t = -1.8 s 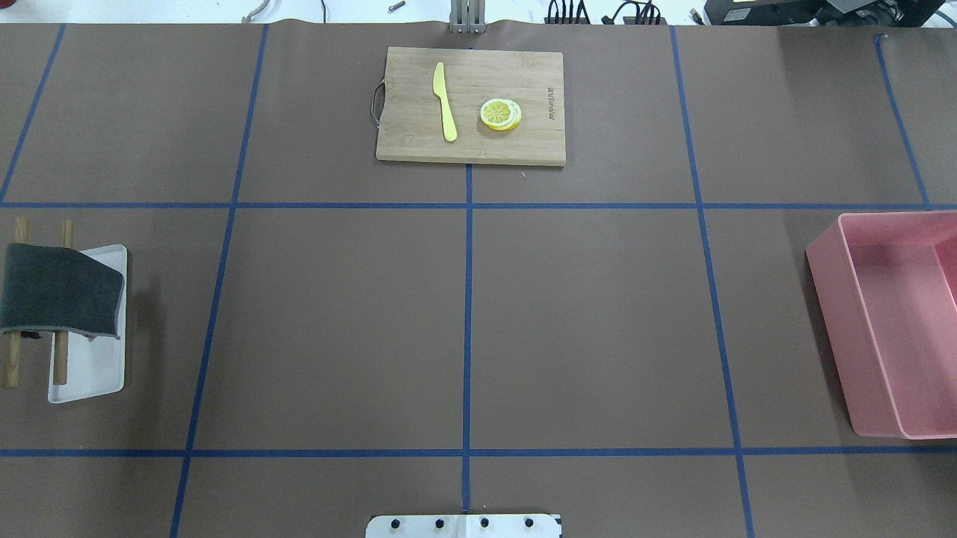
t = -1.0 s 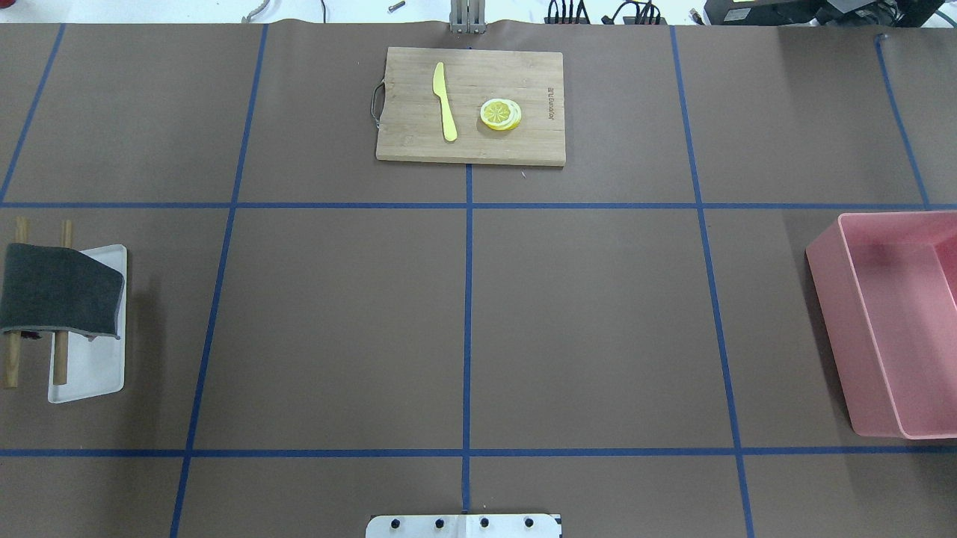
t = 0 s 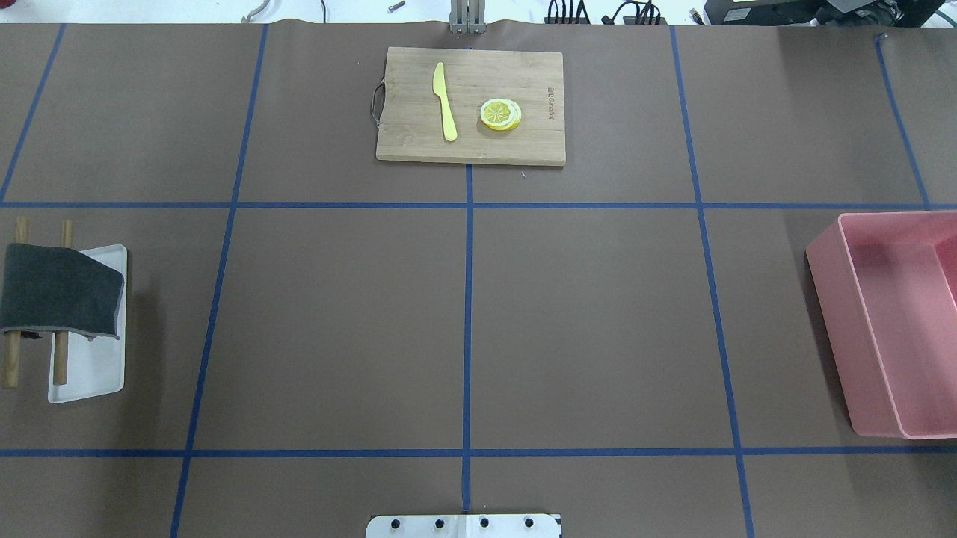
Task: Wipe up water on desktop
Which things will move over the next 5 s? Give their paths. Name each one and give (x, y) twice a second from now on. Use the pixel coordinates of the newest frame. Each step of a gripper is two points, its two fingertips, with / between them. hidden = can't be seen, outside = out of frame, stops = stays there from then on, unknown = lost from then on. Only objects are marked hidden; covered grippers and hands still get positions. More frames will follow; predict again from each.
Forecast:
robot's left gripper: outside outside outside outside/(24, 282) outside/(15, 290) stops

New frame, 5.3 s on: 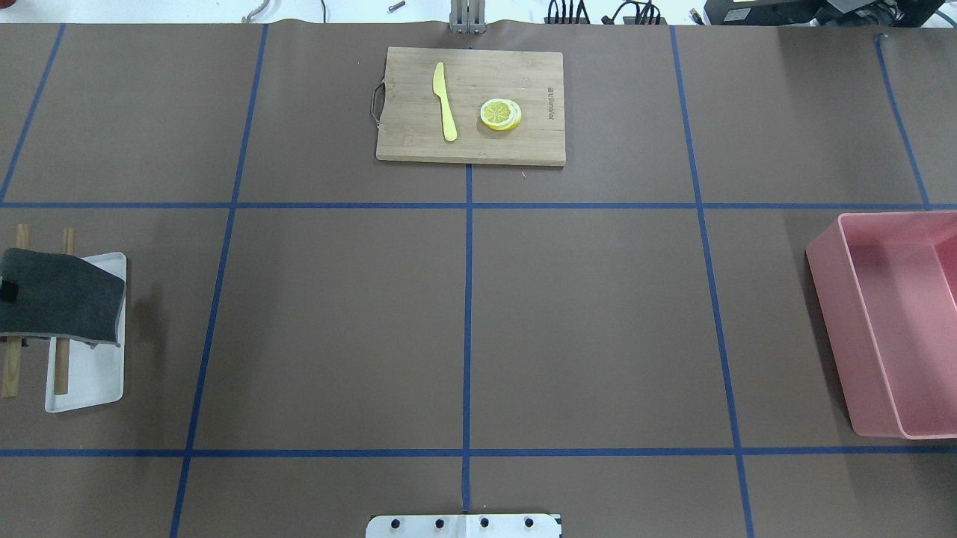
dark gray cloth: (60, 296) (54, 301) (138, 245) (344, 213) (486, 215) (511, 225) (518, 224) (524, 223) (527, 222) stops
robot's left gripper: (5, 296)/(9, 295) (10, 295)/(13, 294) (97, 227)/(99, 226) (310, 190)/(312, 189) (487, 192)/(489, 190) (518, 191)/(520, 189) (519, 190)/(521, 189) (521, 188)/(523, 186) stops
robot's right gripper: outside outside (936, 205)/outside (764, 170)/(817, 151) (587, 191)/(644, 166) (513, 224)/(569, 191) (512, 240)/(567, 205) (517, 257)/(572, 220) (511, 264)/(567, 226) (509, 252)/(566, 214) (512, 243)/(560, 221)

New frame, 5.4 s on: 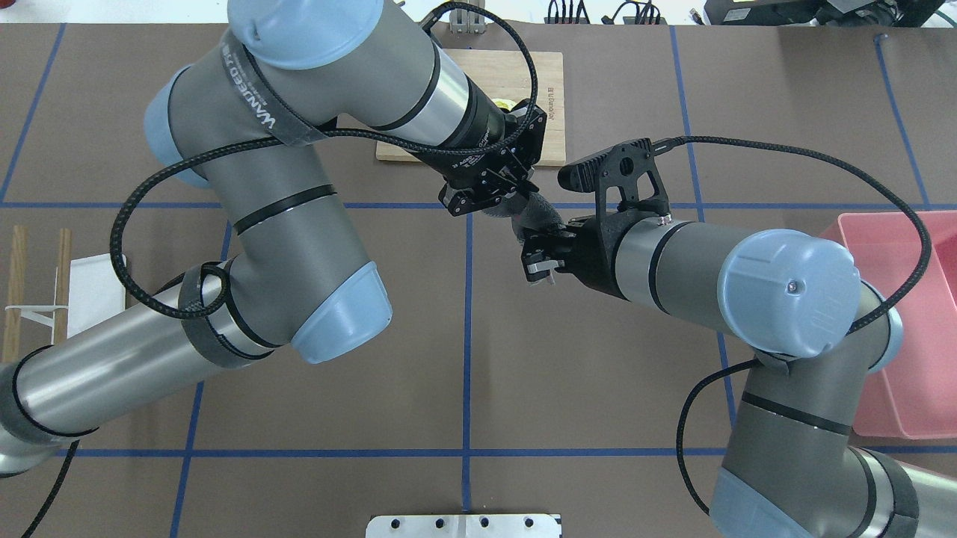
dark gray cloth: (534, 221) (589, 232) (621, 252) (604, 291) (586, 329) (644, 338) (723, 330) (596, 365) (558, 370) (663, 351) (772, 303)
robot's left gripper: (527, 191)/(529, 189) (478, 185)/(510, 151) (286, 137)/(339, 98) (116, 132)/(178, 115) outside/(64, 127) outside outside outside outside outside outside
robot's right gripper: (529, 235)/(536, 232) (562, 245)/(566, 243) (662, 282)/(666, 282) (635, 334)/(639, 334) (534, 358)/(538, 358) (702, 340)/(706, 340) (739, 335)/(743, 335) (577, 365)/(581, 365) (540, 367)/(544, 367) (676, 362)/(680, 362) (785, 315)/(789, 315)

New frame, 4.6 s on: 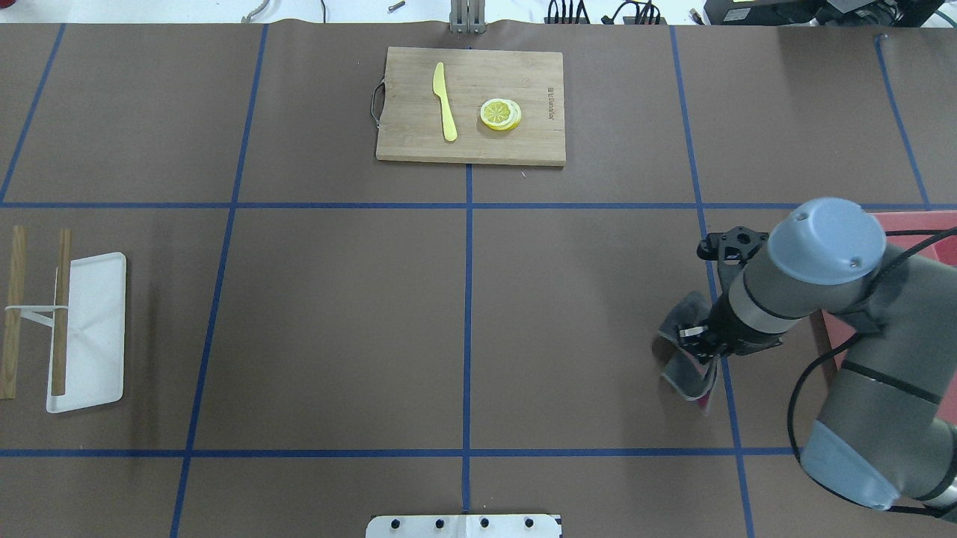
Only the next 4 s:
dark gray cloth: (686, 348) (794, 295) (902, 270) (946, 289) (926, 326) stops
robot's right gripper: (699, 358)/(703, 358) (803, 301)/(807, 301) (951, 285)/(956, 285) outside outside outside outside stops

